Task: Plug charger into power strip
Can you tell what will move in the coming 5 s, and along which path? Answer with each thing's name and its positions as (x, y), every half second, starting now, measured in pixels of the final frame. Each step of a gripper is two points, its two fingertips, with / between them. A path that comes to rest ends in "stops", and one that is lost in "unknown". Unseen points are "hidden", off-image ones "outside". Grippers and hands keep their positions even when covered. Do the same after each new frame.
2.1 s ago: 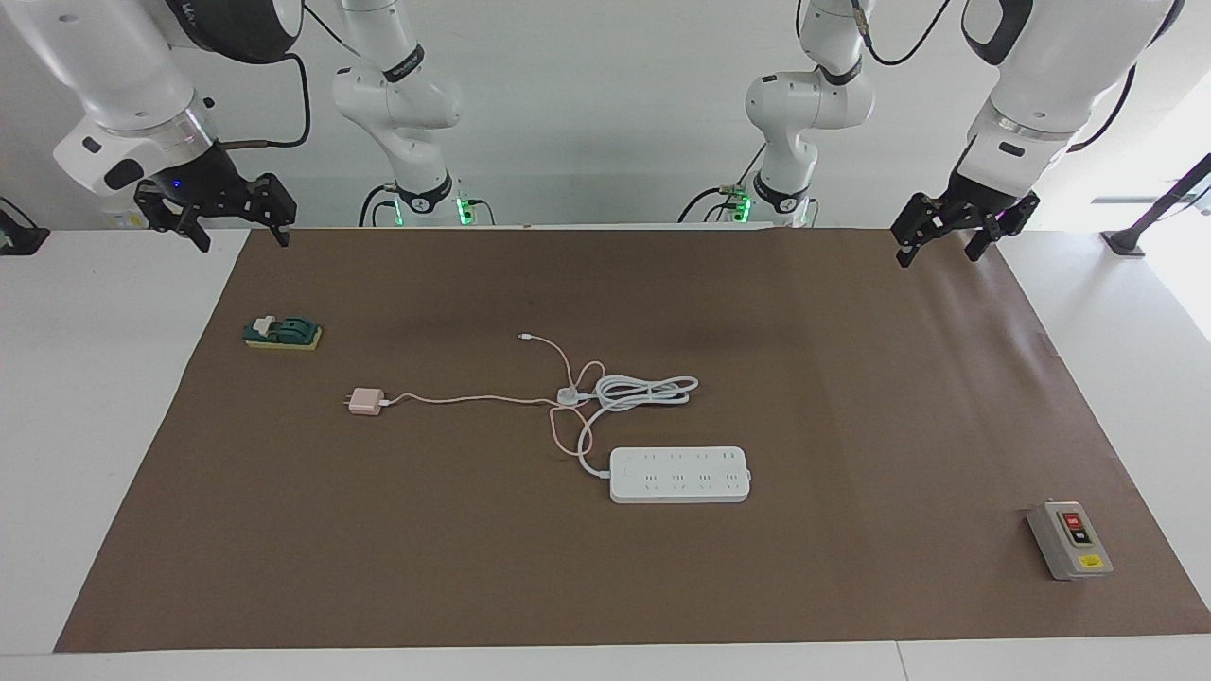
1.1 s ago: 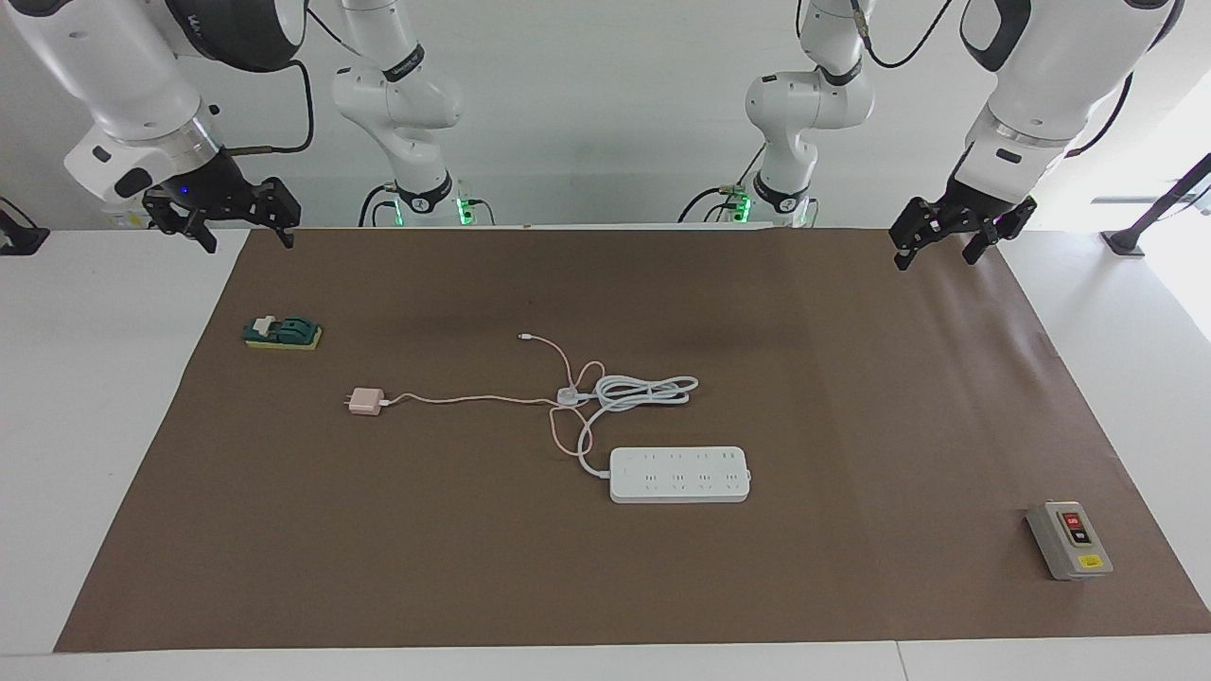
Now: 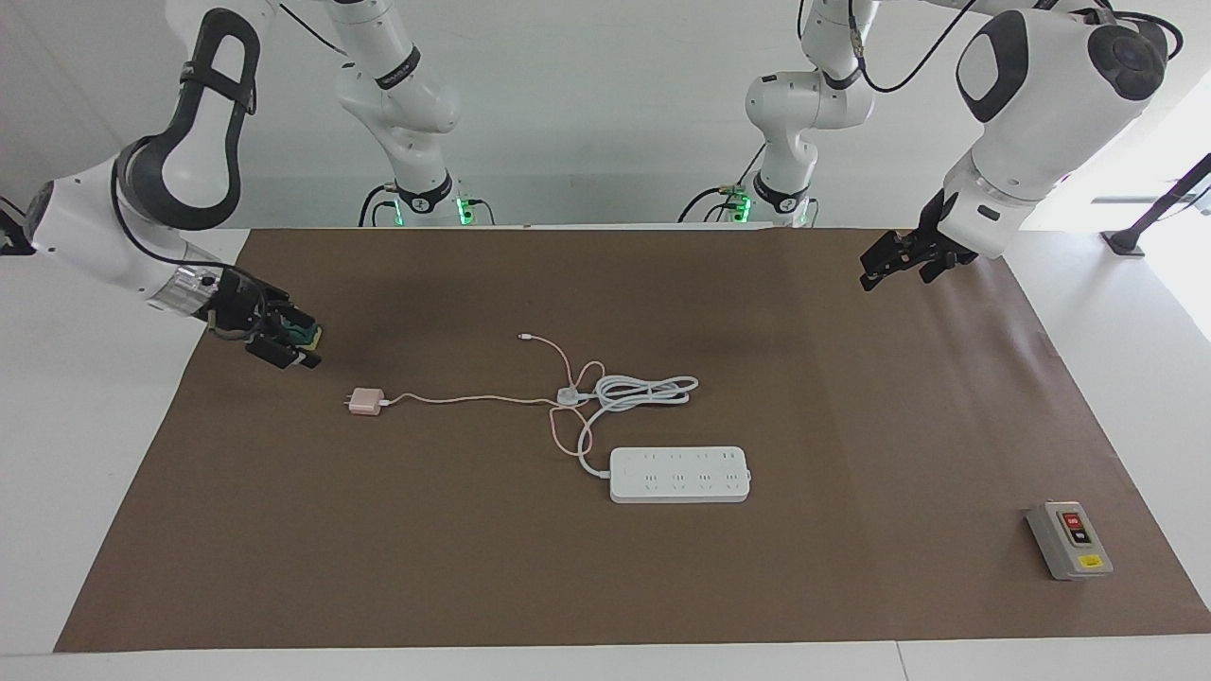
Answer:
pink charger with cable: (365, 401) (365, 401) (365, 401) (365, 401) (366, 401) (369, 401) (390, 403) (468, 389) (567, 381) (622, 387) (667, 394)
robot's left gripper: (869, 284)/(924, 276) (848, 284)/(896, 284) (813, 282)/(846, 300) (796, 284)/(799, 316) (764, 349)/(751, 385) (744, 366)/(731, 402) (704, 391)/(695, 415) stops
robot's right gripper: (310, 325)/(318, 361) (344, 358)/(336, 401) (358, 368)/(348, 411) (363, 377)/(353, 418) (371, 384)/(361, 422) (375, 396)/(369, 418) (394, 397)/(390, 420) (472, 379)/(472, 405) (572, 375)/(574, 400) (632, 369)/(636, 394) (678, 380)/(683, 405)

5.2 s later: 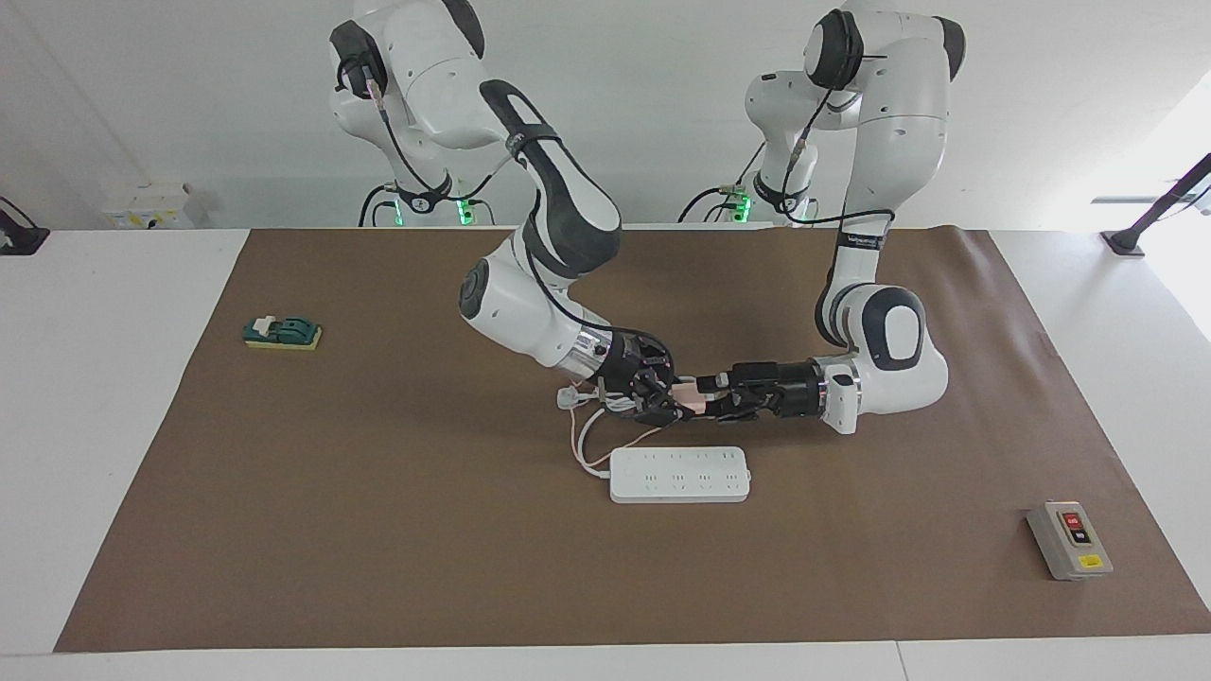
pink charger with cable: (687, 397) (698, 403) (700, 403) (714, 401) (737, 399) (857, 373) (925, 340) (967, 339) (1001, 342) (1023, 339) (968, 357)
robot's left gripper: (702, 387)/(694, 412) (709, 386)/(700, 410) (708, 385)/(700, 405) (709, 388)/(707, 397) (741, 389)/(741, 398) (861, 366)/(866, 369) (922, 327)/(933, 328) (976, 331)/(990, 334) (996, 332)/(1009, 330) (1019, 327)/(1032, 323) (985, 352)/(992, 337)
robot's right gripper: (684, 391)/(689, 417) (692, 396)/(698, 422) (693, 396)/(699, 422) (699, 391)/(705, 417) (677, 389)/(684, 437) (595, 395)/(601, 448) (497, 365)/(520, 407) (376, 348)/(424, 365) (280, 316)/(346, 312) (274, 262)/(341, 256) (247, 259)/(316, 253)

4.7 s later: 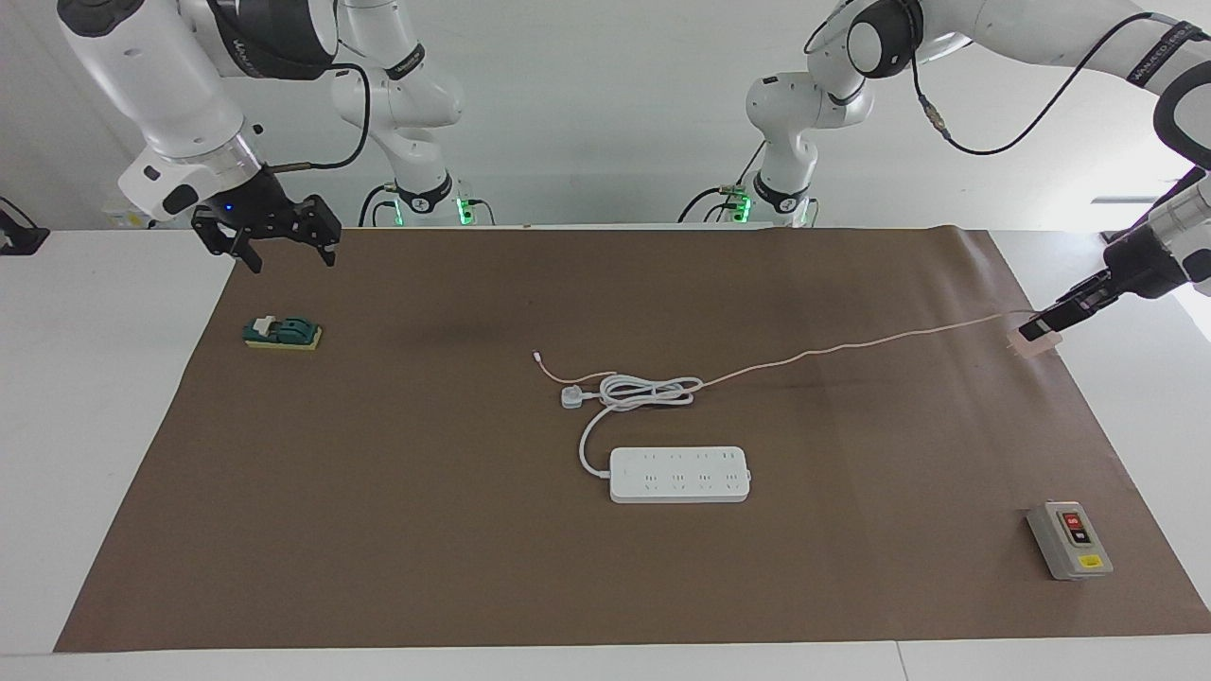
pink charger with cable: (1033, 339) (932, 367) (816, 397) (765, 438) (754, 461) (751, 465) (746, 458) stops
robot's left gripper: (1028, 330)/(1038, 323) (935, 364)/(940, 347) (815, 394)/(816, 375) (750, 444)/(748, 425) (748, 467)/(744, 449) (745, 472)/(742, 454) (739, 465)/(737, 447) stops
robot's right gripper: (261, 267)/(329, 261) (243, 249)/(313, 243) (243, 245)/(313, 239) stops

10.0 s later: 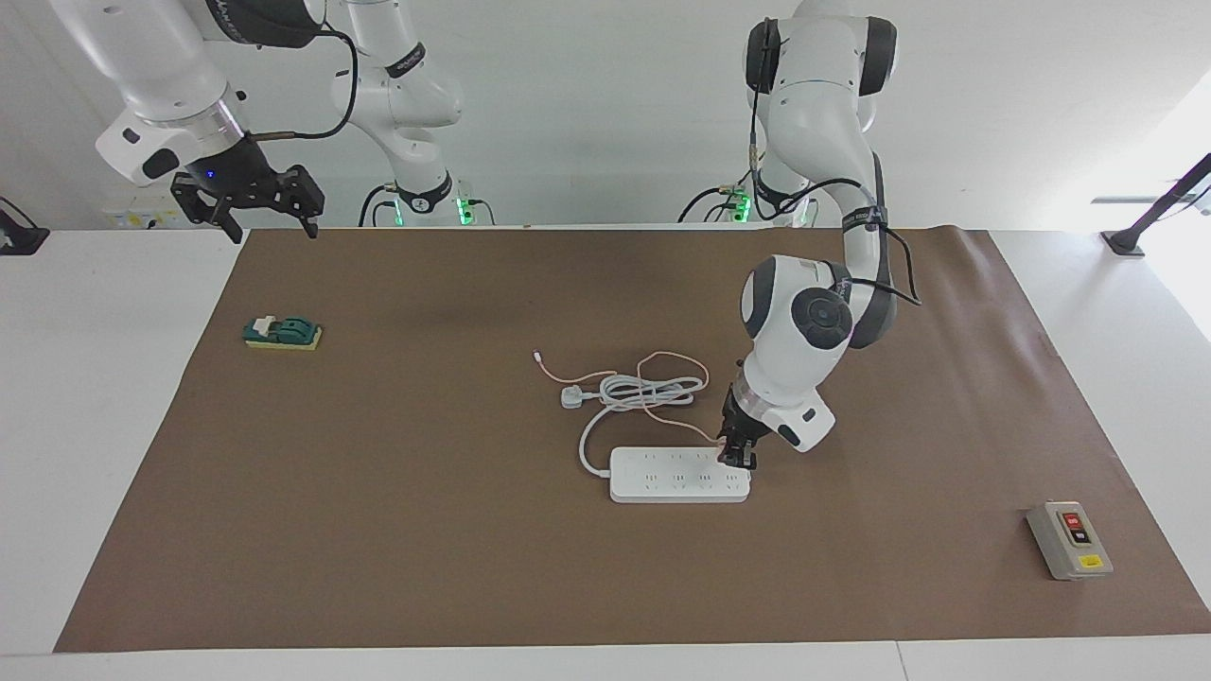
robot's left gripper: (725, 460)/(724, 443) (725, 460)/(724, 443) (763, 483)/(757, 434) (855, 475)/(860, 426) (943, 459)/(967, 420) (1038, 375)/(1074, 348) (1039, 337)/(1077, 314) (1025, 296)/(1072, 277) (965, 250)/(1017, 235) (938, 254)/(991, 241) (929, 254)/(986, 244)

